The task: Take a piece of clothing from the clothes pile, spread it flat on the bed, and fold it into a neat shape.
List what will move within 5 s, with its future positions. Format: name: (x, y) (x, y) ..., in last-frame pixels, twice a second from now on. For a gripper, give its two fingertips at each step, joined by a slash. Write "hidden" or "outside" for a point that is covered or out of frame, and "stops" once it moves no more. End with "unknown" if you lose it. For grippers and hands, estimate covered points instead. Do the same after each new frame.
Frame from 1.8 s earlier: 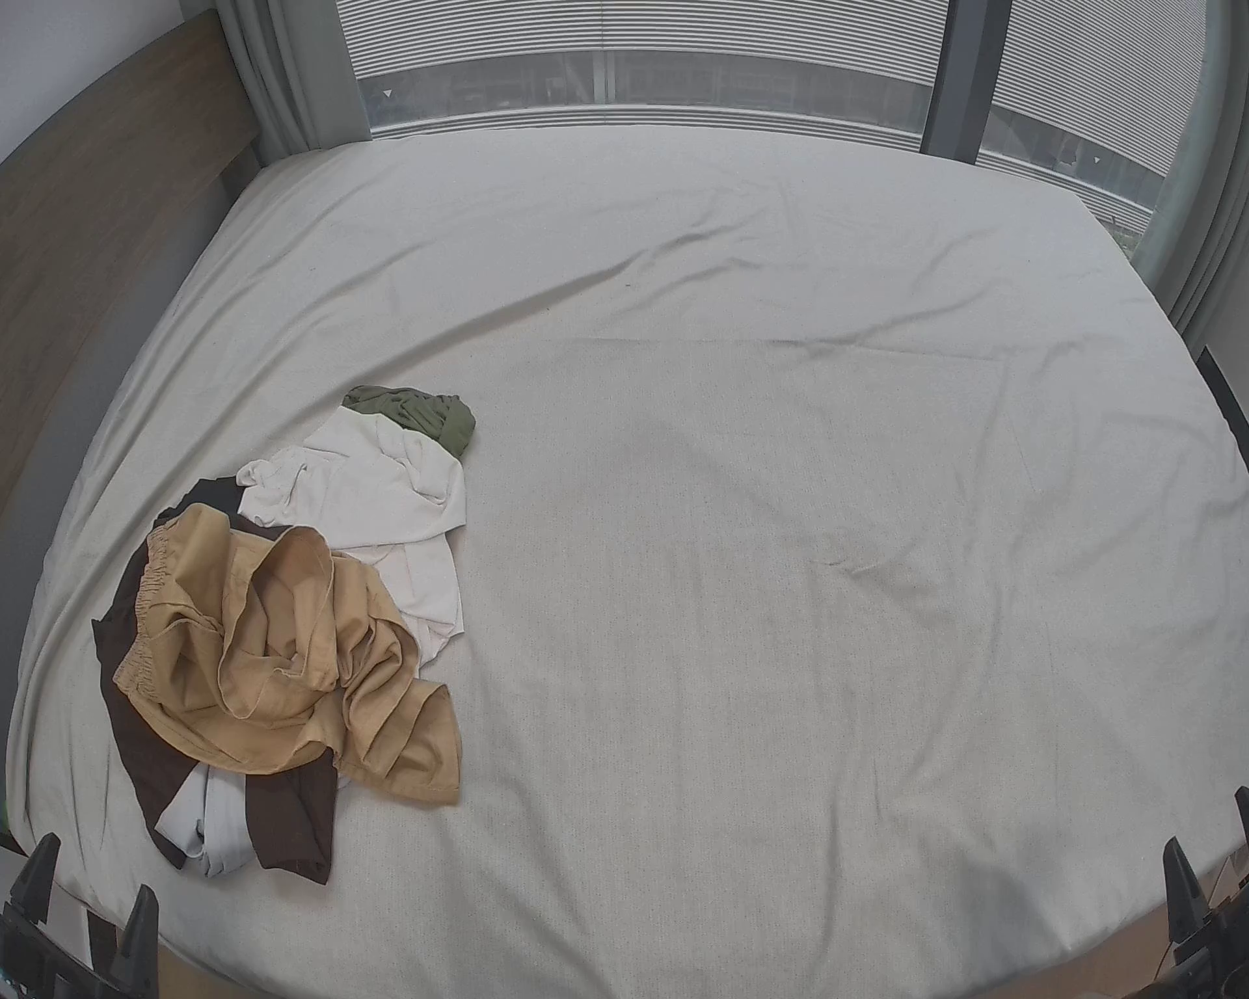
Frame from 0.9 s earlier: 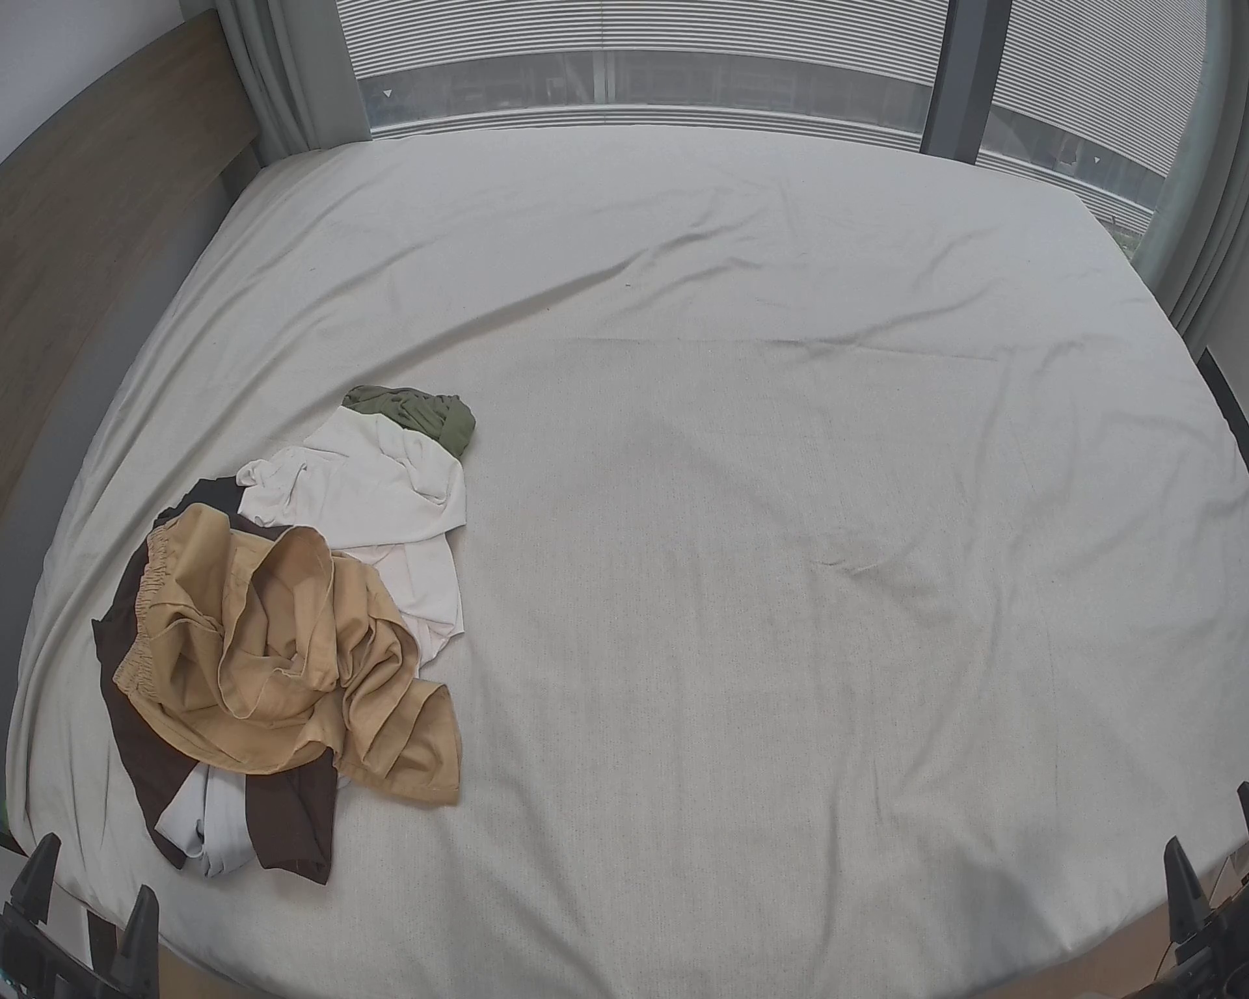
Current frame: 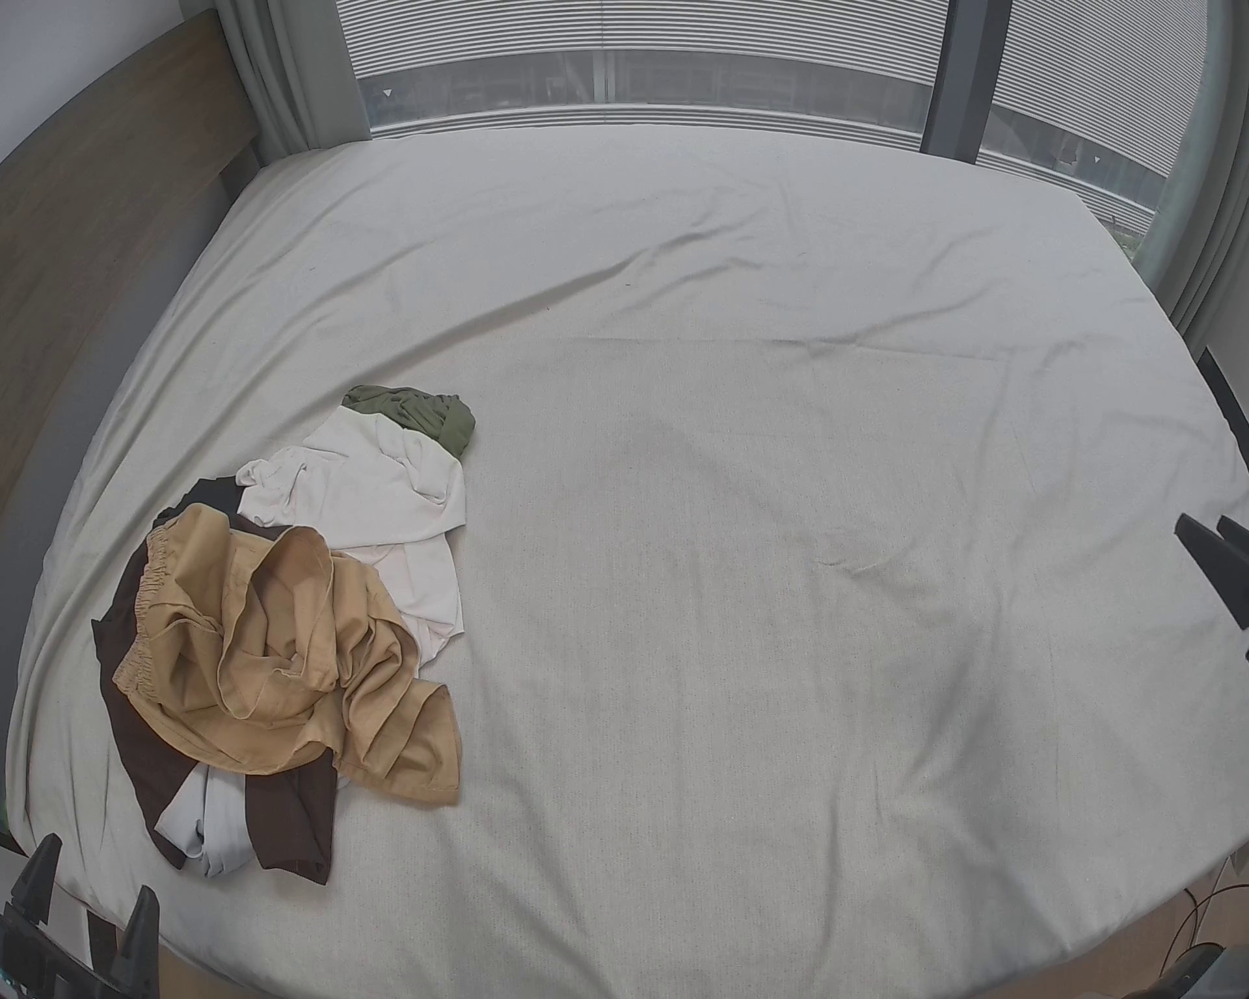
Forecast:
robot's right gripper: (1179, 504)/(1217, 509) (1087, 476)/(1124, 502) (990, 421)/(1033, 465) (832, 444)/(899, 477) (716, 485)/(801, 506) (614, 548)/(711, 555) (502, 645)/(605, 637) (433, 699)/(533, 691) (392, 753)/(487, 748) (389, 766)/(483, 768) (375, 767)/(468, 773)

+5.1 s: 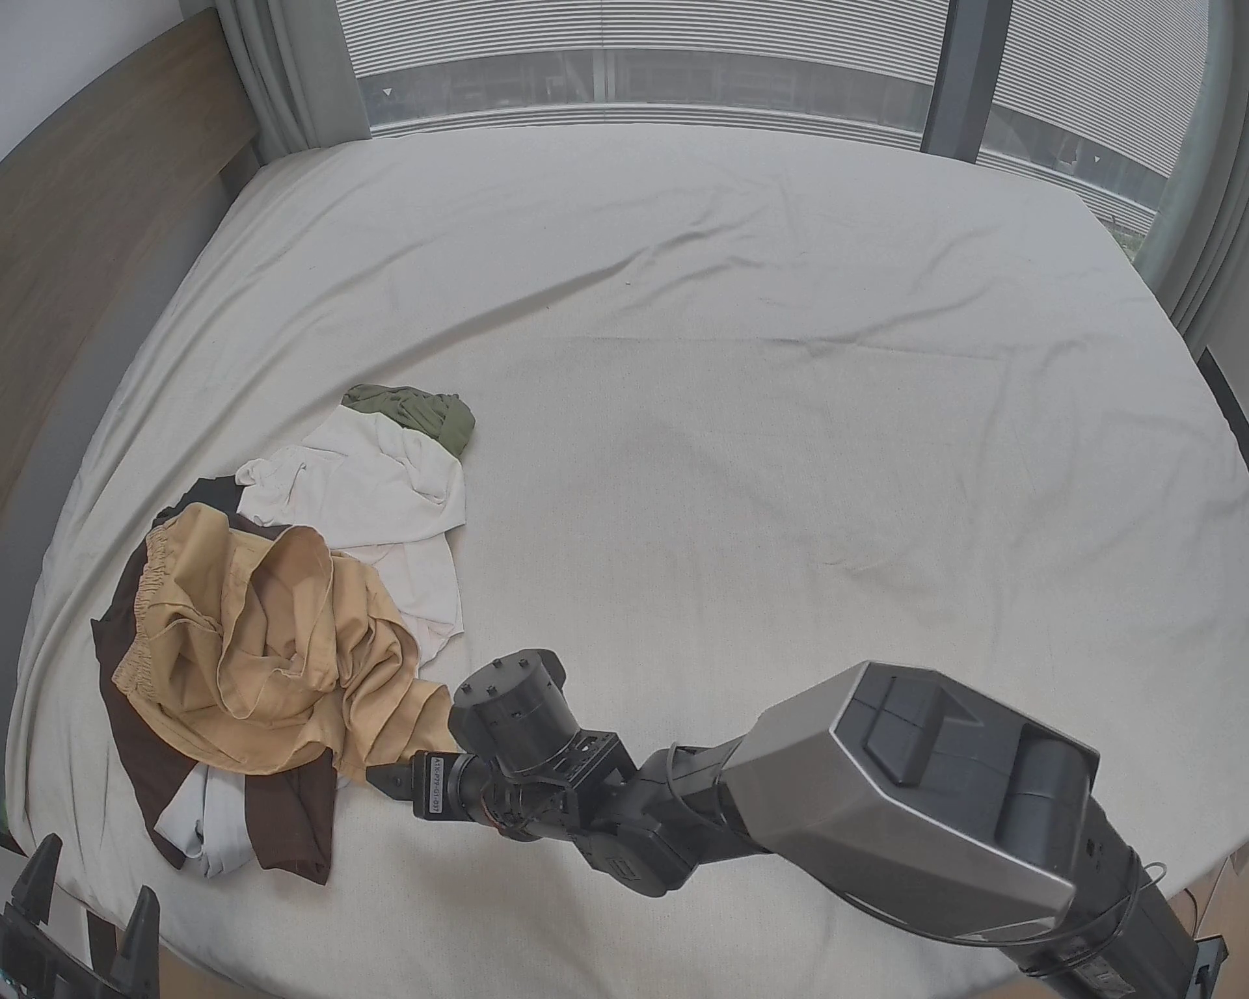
tan drawstring shorts: (279, 660) (279, 660) (279, 660) (293, 665) (322, 668) (351, 671) (389, 679) (439, 692) (490, 706) (535, 720) (581, 733)
robot's right gripper: (371, 765)/(463, 772) (367, 760)/(450, 770) (427, 759)/(432, 759) (481, 773)/(486, 774) (545, 766)/(550, 767) (592, 741)/(597, 742) (651, 736)/(657, 737) (706, 741)/(712, 742) (773, 746)/(778, 746) (833, 753)/(838, 754) (868, 770)/(872, 770)

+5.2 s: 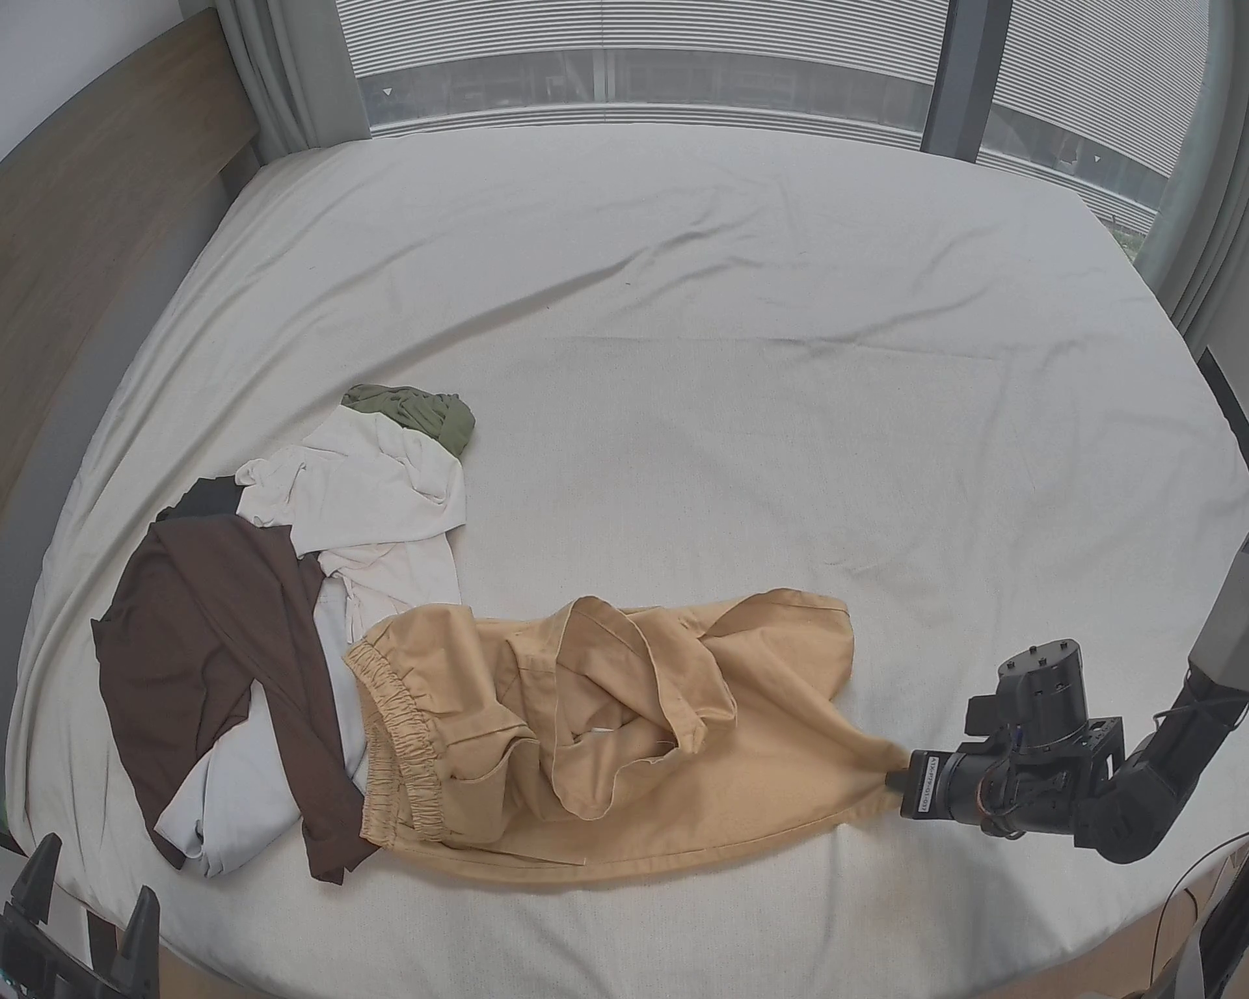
tan drawstring shorts: (603, 739) (633, 753) (643, 758) stops
robot's left gripper: (58, 835)/(146, 888) (58, 835)/(146, 888) (58, 835)/(146, 888) (58, 836)/(147, 889) (59, 834)/(151, 892) (16, 756)/(93, 840) (99, 596)/(123, 696) (274, 608)/(333, 663) (336, 725)/(399, 770) (371, 739)/(434, 778) (399, 743)/(459, 776)
robot's right gripper: (894, 773)/(898, 773) (920, 801)/(924, 801) (916, 806)/(926, 806) (902, 738)/(969, 740) (837, 723)/(900, 699) (761, 698)/(831, 676) (732, 661)/(799, 640) (770, 623)/(824, 607) (768, 631)/(824, 616) (764, 638)/(820, 622) (761, 641)/(817, 626)

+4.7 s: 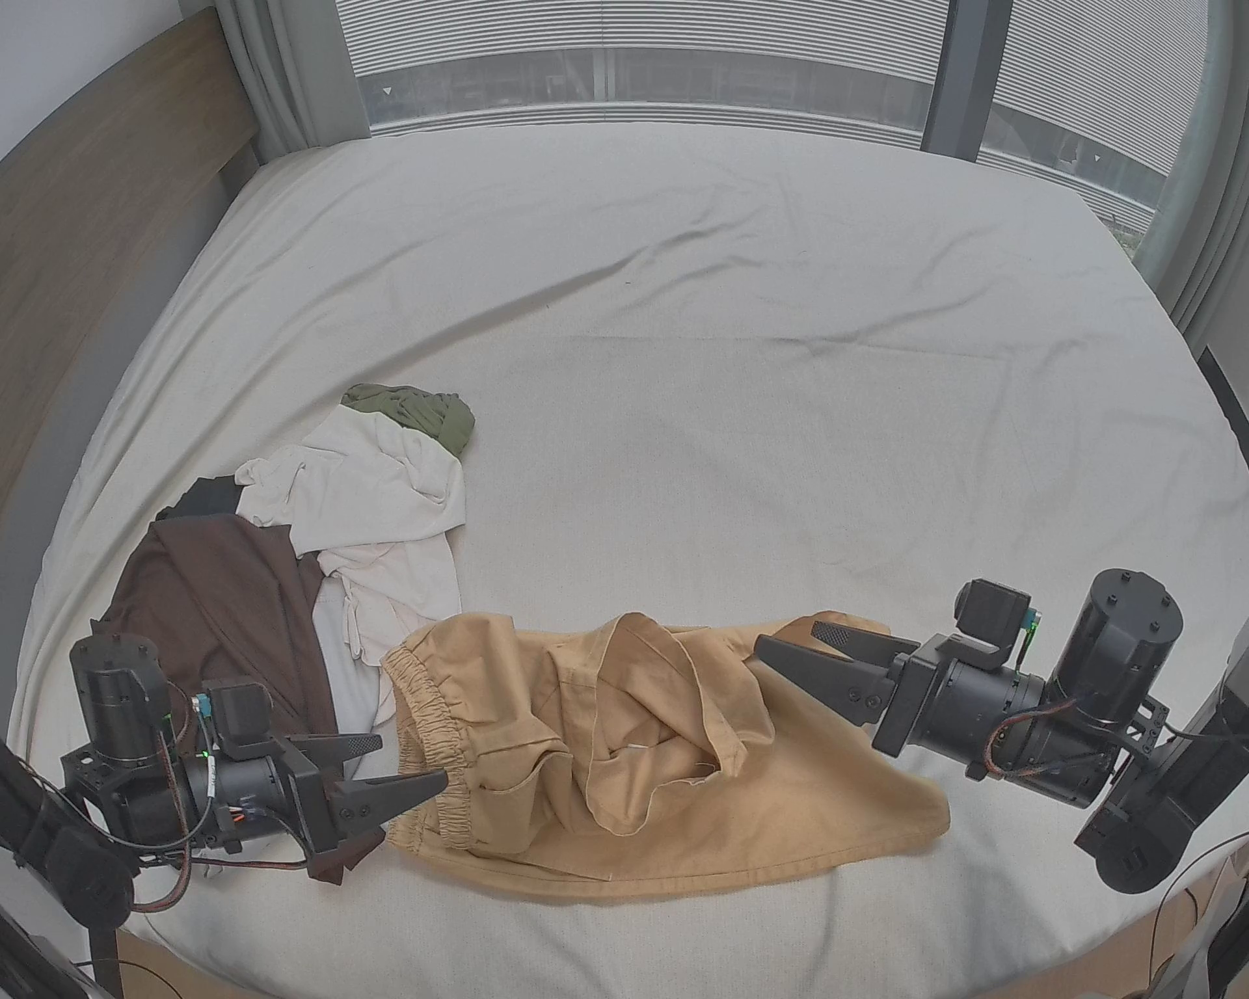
robot's left gripper: (382, 738)/(444, 775) (405, 757)/(464, 786) (423, 773)/(482, 797) (459, 769)/(519, 793) (489, 757)/(544, 766) (505, 739)/(556, 749) (519, 761)/(580, 785) (531, 755)/(547, 760) (475, 701)/(479, 702) (432, 686)/(436, 687) (418, 694)/(421, 694)
robot's right gripper: (762, 639)/(819, 623) (759, 643)/(816, 627) (756, 648)/(814, 632) (757, 643)/(814, 627) (753, 649)/(811, 632) (753, 646)/(812, 630) (751, 648)/(809, 631) (749, 652)/(807, 635) (674, 674)/(741, 653) (580, 667)/(656, 654) (546, 654)/(623, 646)

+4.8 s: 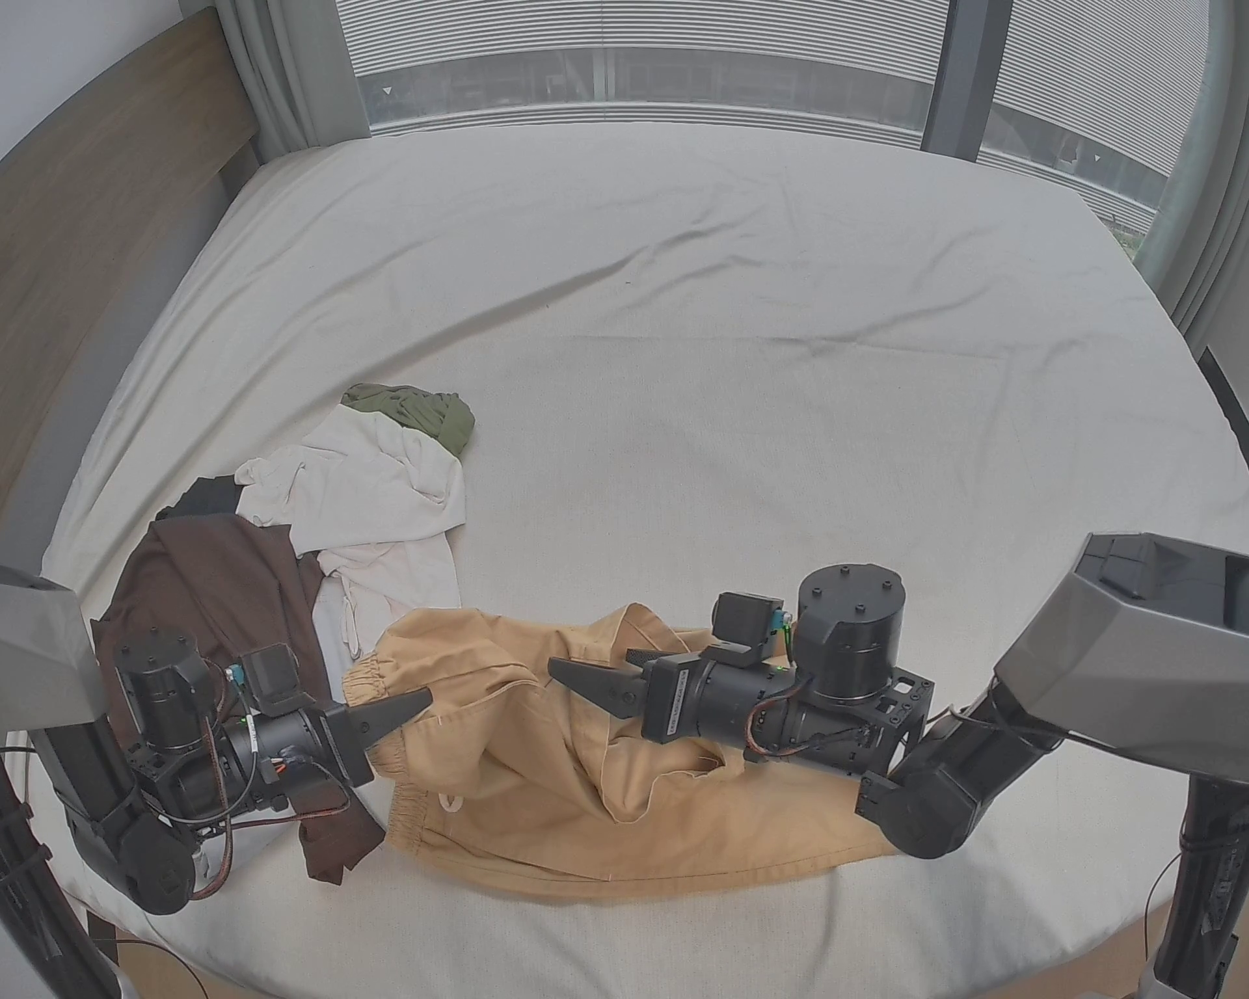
tan drawstring shorts: (636, 751) (635, 751) (634, 751) (634, 750) (634, 749) (634, 749) (634, 749) (634, 749) (633, 745) (629, 735) (625, 720)
robot's left gripper: (424, 694)/(427, 695) (413, 695)/(416, 696) (413, 693)/(417, 694) (415, 677)/(418, 678) (419, 671)/(422, 672) (421, 672)/(424, 673) (422, 673)/(425, 673) (421, 669)/(425, 670) (418, 642)/(422, 643) (410, 586)/(414, 587) (398, 532)/(401, 532)
robot's right gripper: (552, 659)/(629, 650) (534, 648)/(611, 642) (577, 643)/(581, 642) (672, 672)/(676, 672) (722, 692)/(725, 691) (679, 717)/(715, 707) (649, 714)/(696, 700) (666, 712)/(669, 711) (710, 675)/(712, 674) (768, 620)/(770, 619) (785, 590)/(787, 590)

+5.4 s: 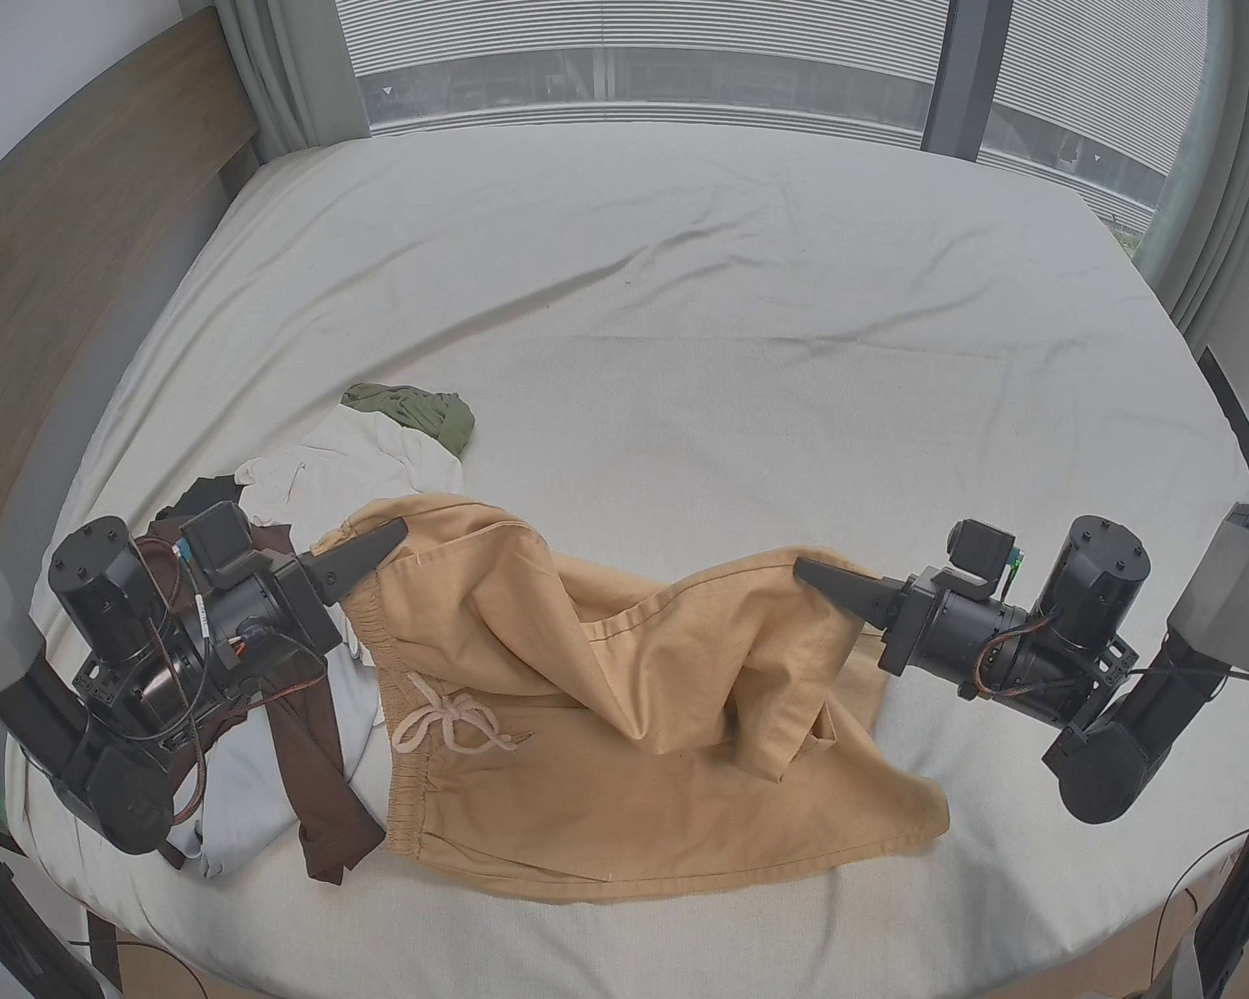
tan drawstring shorts: (623, 708) (628, 702) (634, 694) (637, 685) (635, 676) (637, 678) (641, 681) (644, 679) (645, 659) (651, 635) (655, 622)
robot's left gripper: (397, 524)/(400, 524) (400, 534)/(403, 535) (397, 549)/(400, 549) (385, 518)/(386, 516) (380, 497)/(381, 493) (386, 515)/(387, 513) (390, 550)/(414, 506) (399, 542)/(406, 529) (371, 498)/(373, 495) (356, 492)/(358, 489) (354, 487)/(355, 484)
robot's right gripper: (802, 559)/(804, 558) (825, 529)/(827, 529) (861, 480)/(863, 480) (879, 462)/(880, 462) (883, 460)/(884, 460) (883, 459)/(884, 460) (883, 462)/(884, 462) (888, 448)/(889, 448) (916, 421)/(917, 422) (935, 402)/(936, 403) (948, 385)/(949, 385)

